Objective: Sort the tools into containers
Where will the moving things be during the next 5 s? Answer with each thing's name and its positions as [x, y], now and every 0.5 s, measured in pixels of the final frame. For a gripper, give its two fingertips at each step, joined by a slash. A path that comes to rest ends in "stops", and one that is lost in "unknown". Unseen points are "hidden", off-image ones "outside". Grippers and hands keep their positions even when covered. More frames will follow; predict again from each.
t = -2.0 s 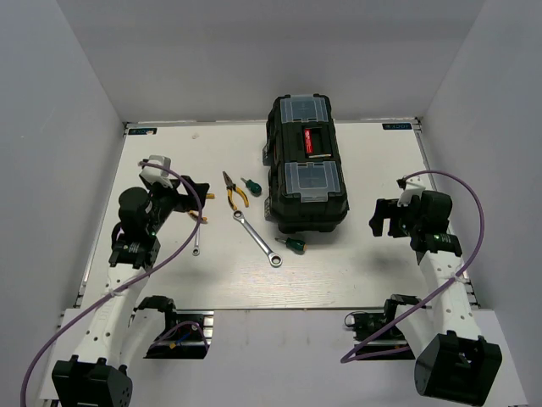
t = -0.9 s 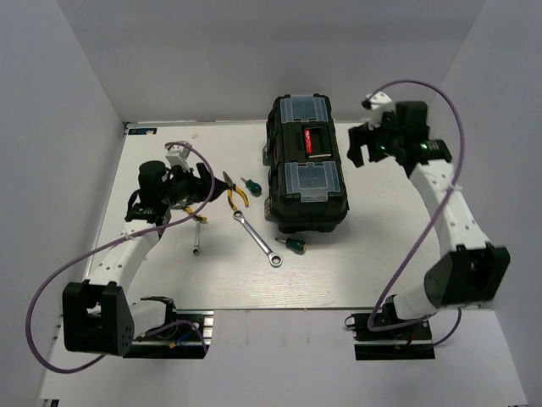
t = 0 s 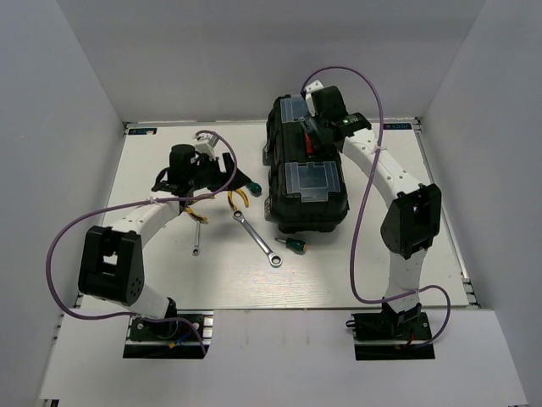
black toolbox: [306, 164] [312, 162] [321, 163] [323, 164] [324, 165] [324, 166] [324, 166] [324, 166] [322, 168] [318, 170] [316, 170]
robot's left gripper: [234, 181]/[250, 180] [242, 180]/[258, 180] [247, 182]/[263, 183] [263, 182]/[279, 185] [269, 187]/[284, 190] [268, 186]/[284, 189] [267, 185]/[283, 188] [266, 187]/[282, 190] [261, 186]/[278, 190] [245, 179]/[265, 182] [235, 182]/[257, 183]
robot's right gripper: [322, 138]/[342, 126] [327, 132]/[346, 120] [335, 128]/[342, 124] [333, 127]/[340, 123] [331, 126]/[338, 123] [331, 127]/[338, 123] [331, 128]/[338, 125] [331, 128]/[337, 125] [325, 130]/[332, 126] [314, 135]/[318, 130] [304, 143]/[313, 133]

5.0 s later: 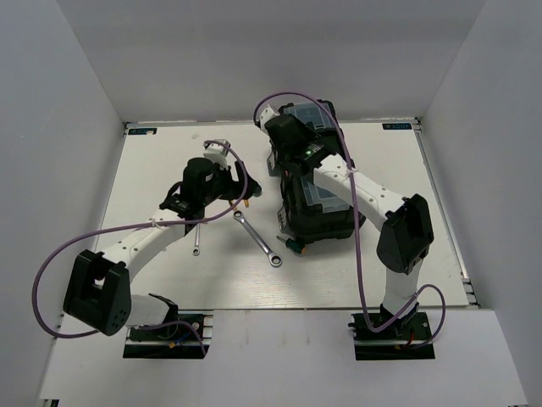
black toolbox: [316, 170] [317, 170] [317, 170] [314, 172] [317, 168] [325, 165] [330, 165] [336, 165] [345, 165] stops
robot's left gripper: [235, 182]/[257, 184] [234, 180]/[256, 182] [234, 179]/[255, 181] [235, 183]/[256, 185] [249, 188]/[268, 187] [264, 187]/[281, 184] [281, 187]/[296, 185] [289, 187]/[295, 186] [288, 183]/[295, 182] [277, 176]/[284, 176] [278, 177]/[284, 176]
robot's right gripper: [304, 143]/[313, 132] [306, 142]/[314, 134] [314, 148]/[320, 144] [314, 143]/[320, 140] [323, 135]/[329, 132] [346, 131]/[353, 130] [351, 132]/[357, 132] [367, 133]/[373, 134] [403, 139]/[410, 140] [410, 156]/[417, 156] [417, 148]/[436, 147]

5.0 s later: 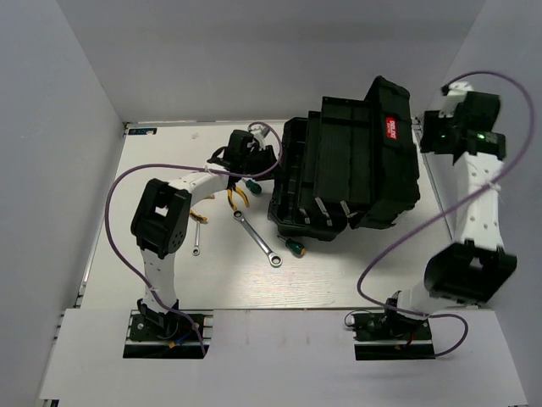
black toolbox: [347, 165] [351, 173] [346, 172] [341, 171] [335, 170] [337, 170] stops
robot's left gripper: [278, 176]/[284, 176] [278, 176]/[283, 175] [276, 176]/[282, 174] [262, 171]/[269, 169] [260, 174]/[267, 173] [262, 178]/[268, 177] [260, 192]/[276, 190] [239, 176]/[265, 176] [180, 206]/[210, 204] [176, 214]/[206, 211] [175, 214]/[205, 211]
robot's right gripper: [422, 143]/[440, 143] [426, 127]/[434, 126] [396, 165]/[396, 165] [395, 167]/[400, 166] [393, 168]/[399, 167] [387, 175]/[397, 173] [362, 189]/[372, 182] [320, 237]/[324, 224] [300, 269]/[302, 244] [294, 263]/[295, 238] [295, 265]/[296, 244]

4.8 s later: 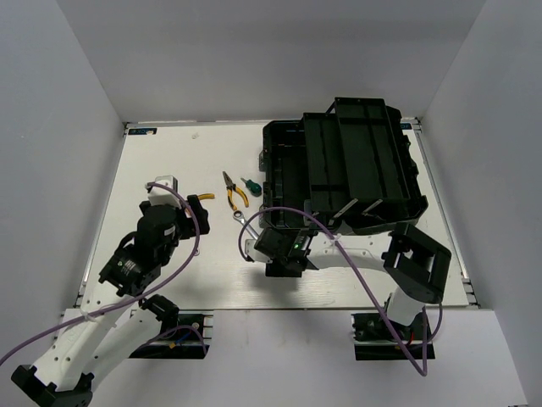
robot's left gripper: [175, 214]/[205, 211] [175, 214]/[205, 211] [175, 214]/[204, 211] [175, 214]/[204, 211] [174, 214]/[204, 211] [173, 214]/[203, 211] [173, 215]/[203, 212] [189, 217]/[216, 216] [224, 206]/[237, 203] [232, 196]/[252, 187] [237, 191]/[256, 181]
robot's right gripper: [293, 263]/[295, 239] [297, 275]/[297, 257] [292, 275]/[294, 252] [286, 276]/[292, 254] [286, 279]/[294, 259] [283, 275]/[293, 258] [286, 266]/[293, 257] [279, 266]/[283, 255] [300, 185]/[308, 175] [312, 157]/[321, 149] [321, 146]/[331, 139]

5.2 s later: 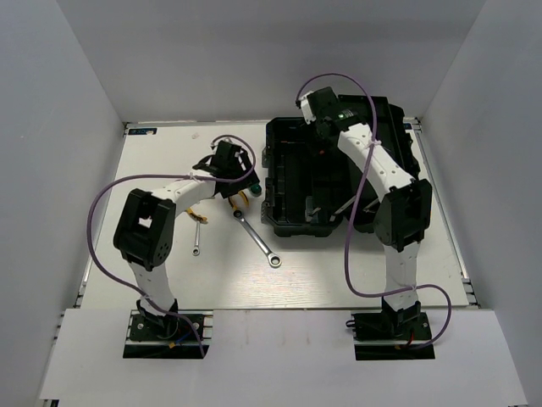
stubby green screwdriver: [252, 187] [252, 187] [252, 187] [252, 186] hidden hidden hidden hidden [320, 164] stops
robot's left gripper: [237, 191]/[257, 182] [245, 189]/[260, 180] [248, 188]/[258, 183] [249, 188]/[257, 183] [240, 178]/[249, 175] [283, 138]/[292, 137] [318, 156]/[326, 156] [319, 159]/[335, 159] [307, 149]/[307, 149] [179, 216]/[208, 209] [162, 232]/[190, 223]
robot's right gripper: [316, 150]/[332, 141] [317, 160]/[335, 150] [319, 171]/[337, 162] [323, 175]/[341, 166] [327, 182]/[346, 172] [339, 183]/[359, 174] [354, 180]/[374, 173] [353, 183]/[373, 176] [346, 188]/[346, 188] [256, 233]/[260, 224] [247, 240]/[255, 227]

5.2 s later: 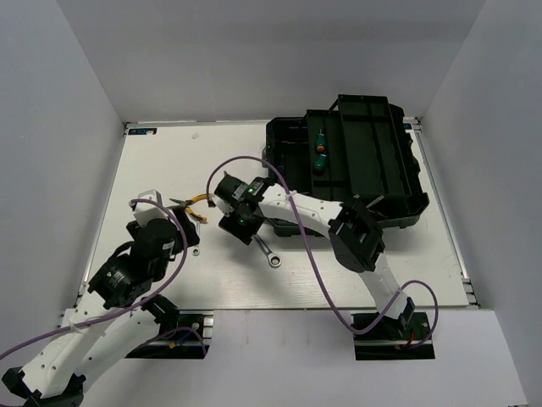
large silver ring wrench: [257, 239] [257, 239] [256, 239] [256, 242] [255, 244] [253, 250] [254, 254] [251, 246] [250, 219] [284, 170] [320, 131]
robot's left gripper: [163, 232]/[192, 224] [162, 231]/[190, 222] [161, 231]/[189, 222] [161, 231]/[189, 222] [161, 232]/[190, 223] [163, 231]/[191, 222] [165, 230]/[193, 222] [165, 230]/[193, 222] [166, 230]/[194, 223] [181, 234]/[209, 230] [187, 234]/[216, 232]
robot's right gripper: [247, 242]/[256, 229] [250, 240]/[258, 228] [250, 243]/[256, 235] [252, 243]/[255, 238] [251, 244]/[254, 241] [250, 254]/[252, 251] [251, 257]/[253, 254] [247, 246]/[249, 243] [243, 222]/[245, 218] [280, 168]/[283, 165] [333, 121]/[337, 119]

